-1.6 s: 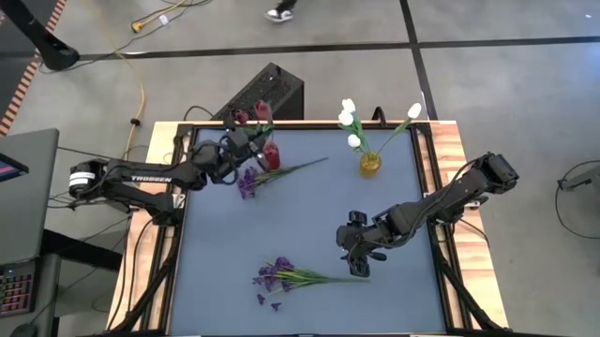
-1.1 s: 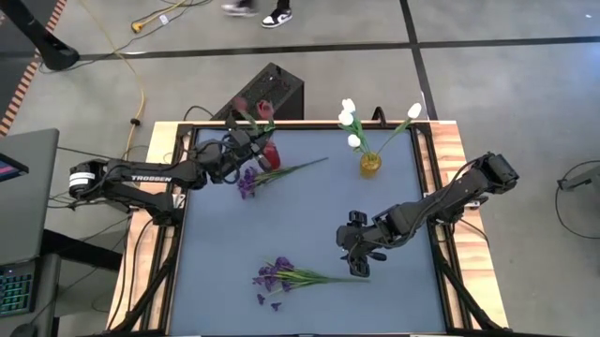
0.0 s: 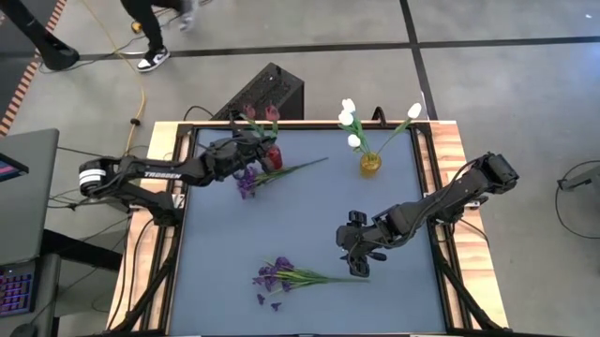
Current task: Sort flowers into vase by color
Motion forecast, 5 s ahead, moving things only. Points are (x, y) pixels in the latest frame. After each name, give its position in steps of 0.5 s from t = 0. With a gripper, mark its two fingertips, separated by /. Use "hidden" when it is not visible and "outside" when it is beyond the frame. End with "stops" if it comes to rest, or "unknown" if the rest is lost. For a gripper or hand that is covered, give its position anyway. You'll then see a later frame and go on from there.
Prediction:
purple iris bunch: (292, 279) (292, 279) (292, 279) (292, 279) (292, 279) (294, 271) (292, 214) (272, 170) (255, 170) stops
red tulip: (273, 127) (276, 133) (280, 140) stops
robot's left gripper: (276, 137)/(276, 137) (276, 139)/(278, 141) (268, 146)/(273, 154) (249, 175)/(253, 184) (247, 207)/(247, 217) (247, 223)/(246, 233) (249, 210)/(249, 221) (268, 198)/(268, 207) (276, 182)/(276, 192) (277, 189)/(276, 200) (276, 189)/(275, 199)
robot's right gripper: (341, 258)/(342, 241) (342, 258)/(343, 241) (338, 259)/(339, 242) (333, 271)/(334, 254) (324, 292)/(326, 276) (328, 284)/(329, 280) (318, 243)/(319, 242) (294, 187)/(295, 186) (278, 197)/(278, 196) stops

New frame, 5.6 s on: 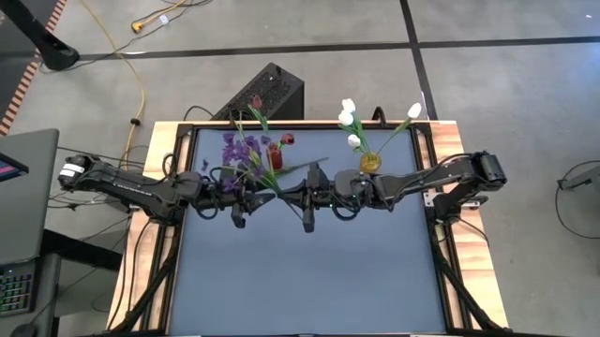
purple iris bunch: (253, 166) (253, 166) (253, 166) (246, 163) (240, 144) (238, 121) (245, 122) (252, 122) (259, 123) (267, 124) (269, 125)
robot's left gripper: (276, 185)/(276, 195) (275, 181)/(274, 192) (283, 184)/(283, 191) (282, 187)/(282, 187) (263, 151)/(263, 151) (259, 132)/(259, 132) (264, 127)/(264, 127) (266, 131)/(266, 131) (273, 136)/(273, 136) stops
robot's right gripper: (279, 195)/(279, 194) (279, 195)/(279, 193) (279, 193)/(279, 192) (278, 195)/(280, 188) (288, 189)/(292, 173) (291, 186)/(295, 171) stops

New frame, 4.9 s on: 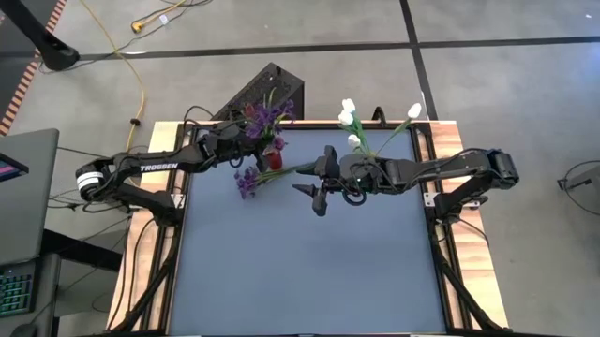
purple iris bunch: (267, 177) (267, 177) (267, 177) (267, 177) (267, 177) (267, 177) (267, 177) (268, 176) (268, 178) (267, 191) (267, 199)
robot's left gripper: (276, 137)/(276, 138) (271, 135)/(275, 141) (261, 145)/(265, 151) (251, 160)/(255, 166) (252, 166)/(256, 172) (253, 171)/(256, 176) (253, 173)/(256, 179) (252, 177)/(255, 182) (252, 181)/(254, 187) (238, 171)/(239, 179) (237, 177)/(238, 185)
robot's right gripper: (294, 186)/(298, 172) (297, 188)/(301, 174) (307, 192)/(311, 179) (306, 180)/(308, 168) (304, 171)/(305, 160) (305, 171)/(305, 161) (315, 165)/(315, 155) (321, 169)/(320, 160) (325, 175)/(325, 174) (325, 199)/(325, 199) (309, 196)/(310, 192)

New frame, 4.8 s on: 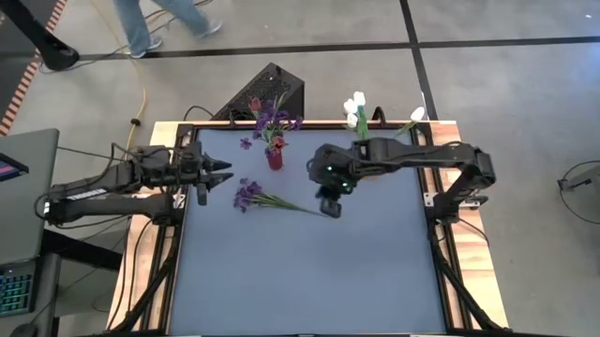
purple iris bunch: (267, 199) (267, 199) (267, 199) (267, 199) (267, 199) (267, 199) (265, 196) (261, 187) (246, 177) (230, 167) (228, 164)
robot's left gripper: (233, 166)/(234, 174) (239, 183)/(239, 190) (246, 196)/(247, 203) (251, 200)/(252, 207) (252, 199)/(253, 207) (253, 195)/(254, 203) (253, 195)/(254, 203) (241, 185)/(242, 193) (240, 209)/(238, 216) (262, 191)/(262, 199) (260, 188)/(259, 196)
robot's right gripper: (318, 198)/(318, 198) (303, 208)/(307, 196) (306, 218)/(311, 203) (301, 216)/(307, 202) (300, 213)/(306, 200) (303, 216)/(309, 202) (308, 219)/(309, 215) (302, 213)/(302, 212) (285, 187)/(285, 187) (263, 199)/(263, 199) (261, 195)/(262, 194)

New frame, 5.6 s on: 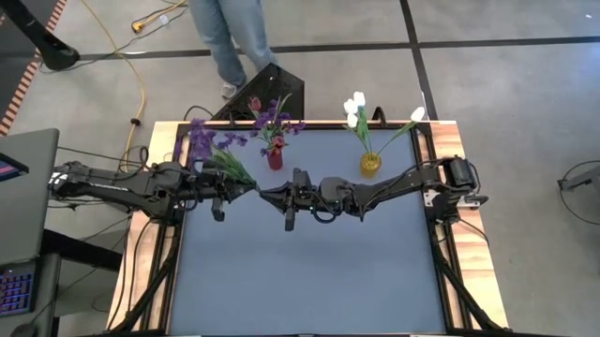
purple iris bunch: (225, 162) (222, 161) (222, 146) (223, 136) (229, 133) (234, 131) (237, 132) (239, 133) (246, 133) (252, 132) (258, 133)
robot's left gripper: (256, 184)/(256, 185) (255, 184)/(255, 184) (247, 152)/(247, 152) (249, 139)/(249, 139) (256, 140)/(256, 140) (257, 137)/(257, 137) (259, 138)/(259, 138) (258, 139)/(258, 139) (264, 142)/(264, 142) (264, 143)/(264, 143) (270, 147)/(270, 147)
robot's right gripper: (261, 194)/(262, 193) (262, 200)/(265, 190) (285, 202)/(290, 189) (288, 198)/(293, 186) (288, 192)/(294, 180) (288, 189)/(294, 177) (288, 189)/(294, 177) (288, 189)/(294, 177) (288, 188)/(294, 176) (288, 182)/(296, 171) (289, 180)/(296, 169)

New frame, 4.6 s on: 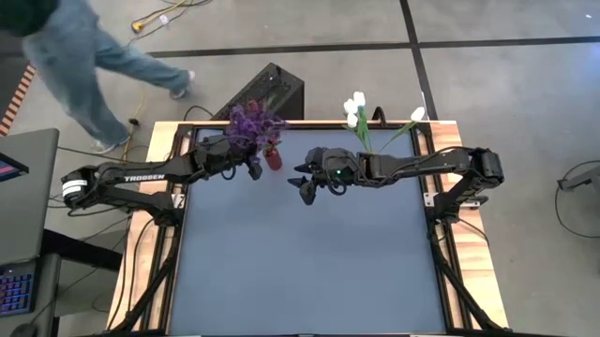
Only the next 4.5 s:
purple iris bunch: (252, 131) (260, 134) (260, 134) (261, 134) stops
red tulip: (260, 124) (271, 127) (269, 126) (271, 125) (272, 123) stops
robot's left gripper: (265, 144)/(265, 144) (271, 149)/(272, 149) (271, 148)/(271, 149) (271, 148)/(275, 154) (266, 148)/(271, 156) (256, 159)/(260, 167) (259, 193)/(260, 202) (257, 196)/(257, 196) (243, 185)/(243, 185) (234, 184)/(234, 184)
robot's right gripper: (289, 180)/(296, 169) (289, 179)/(296, 169) (289, 176)/(297, 166) (289, 176)/(297, 166) (289, 177)/(297, 166) (302, 178)/(309, 167) (327, 200)/(333, 187) (347, 192)/(347, 192) (360, 187)/(361, 187) (367, 186)/(367, 185)

